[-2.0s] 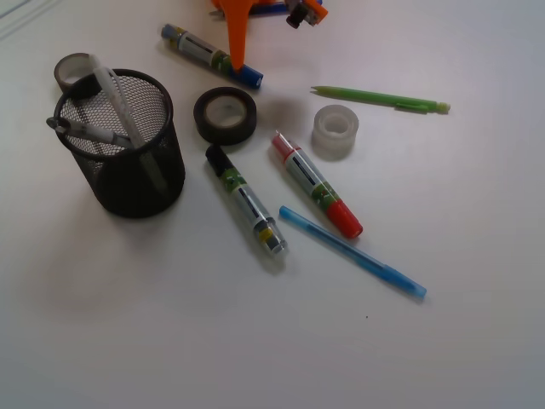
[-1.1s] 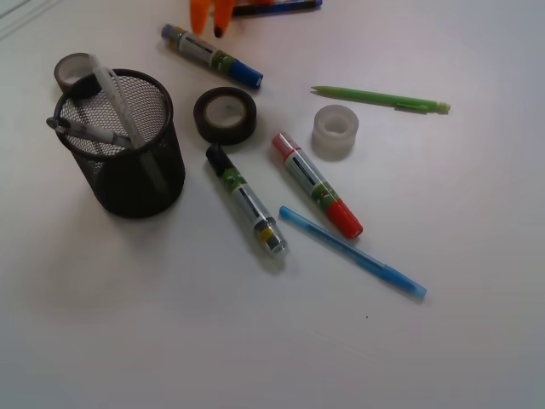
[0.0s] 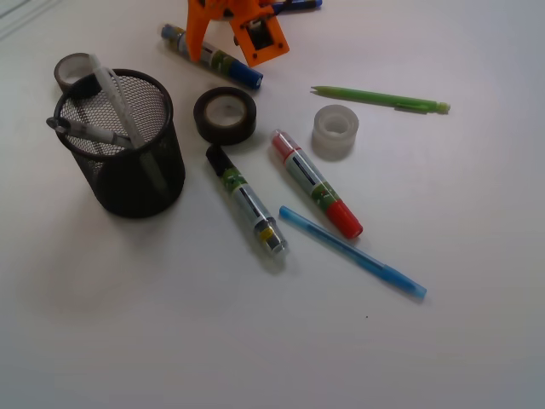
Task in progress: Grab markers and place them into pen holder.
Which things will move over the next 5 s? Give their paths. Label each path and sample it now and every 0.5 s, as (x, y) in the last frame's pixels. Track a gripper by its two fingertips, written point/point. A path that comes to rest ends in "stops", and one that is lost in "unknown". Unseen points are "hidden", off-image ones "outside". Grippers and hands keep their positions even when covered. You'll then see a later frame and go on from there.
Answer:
blue-capped marker: (212, 56) (212, 56) (224, 46) (224, 39) hidden (132, 63) (128, 105) (130, 127) stops
white pen: (128, 123) (128, 123) (128, 123) (128, 123) (128, 123) (131, 122) (139, 120) stops
gray and black pen: (106, 137) (106, 137) (106, 137) (106, 137) (106, 137) (109, 139) (115, 144) (125, 149) stops
orange gripper: (195, 61)/(237, 43) (197, 65)/(238, 49) (221, 65)/(240, 50) (223, 60)/(243, 45) outside (83, 46)/(134, 62) (29, 42)/(119, 83) (74, 44)/(178, 85) (157, 134)/(237, 139) (223, 208)/(283, 186) (220, 220)/(273, 199)

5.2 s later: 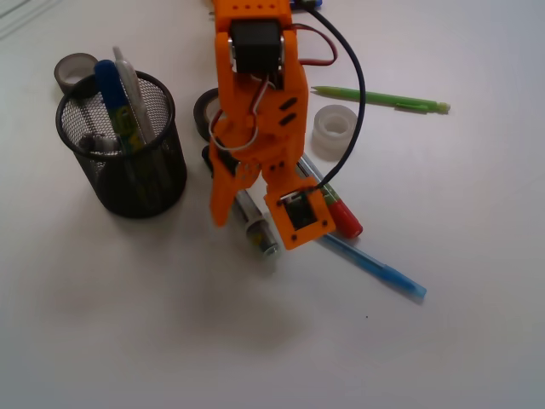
black-capped marker: (242, 202) (241, 201) (260, 184) (208, 131) (104, 62) (20, 7) hidden hidden (117, 8) (110, 40) (110, 67)
orange gripper: (219, 225)/(269, 204) (231, 220)/(260, 205) (254, 203)/(276, 191) (198, 155)/(222, 148) (89, 89)/(116, 94) (2, 36)/(32, 50) outside outside (63, 32)/(84, 34) (60, 39)/(84, 36) (42, 24)/(83, 23)

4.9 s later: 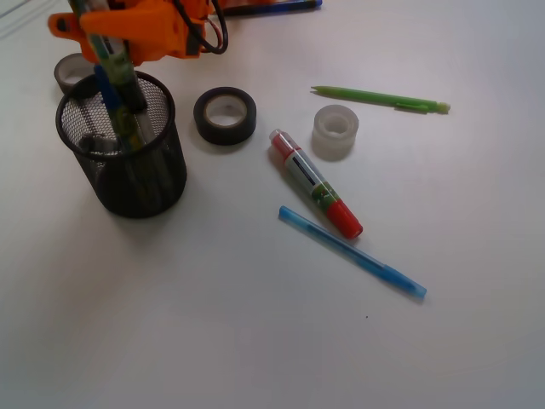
blue-capped marker: (127, 130) (117, 131) stops
black-capped marker: (109, 48) (112, 147) stops
red-capped marker: (316, 184) (316, 184) (316, 184) (316, 184) (316, 184) (319, 183) (343, 165) (389, 127) (127, 13) (82, 20) (99, 73)
white pen: (142, 120) (134, 119) stops
gray and black pen: (123, 150) (106, 141) stops
orange gripper: (53, 26)/(83, 23) (1, 16)/(83, 21) (175, 102)/(254, 96) (284, 149)/(355, 136) (289, 157)/(346, 140) (292, 179)/(337, 158) (316, 167)/(351, 148) (353, 134)/(384, 112) (104, 30)/(148, 38) (64, 40)/(107, 49) (43, 28)/(101, 39)

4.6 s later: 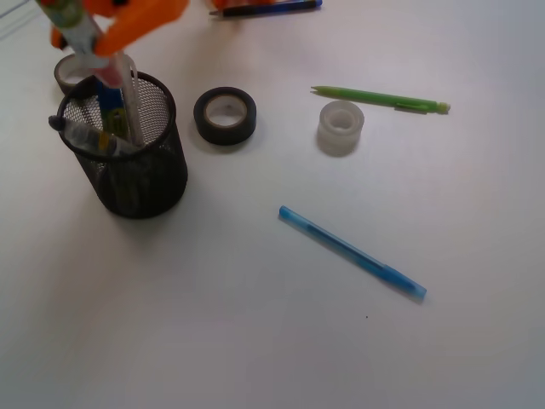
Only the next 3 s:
red-capped marker: (73, 21) (105, 86) (134, 125) (148, 127) stops
orange gripper: (56, 42)/(99, 51) (40, 25)/(102, 36) (35, 9)/(118, 29) (93, 4)/(174, 36) (195, 11)/(232, 35) (236, 34)/(238, 37) (235, 68)/(237, 72)

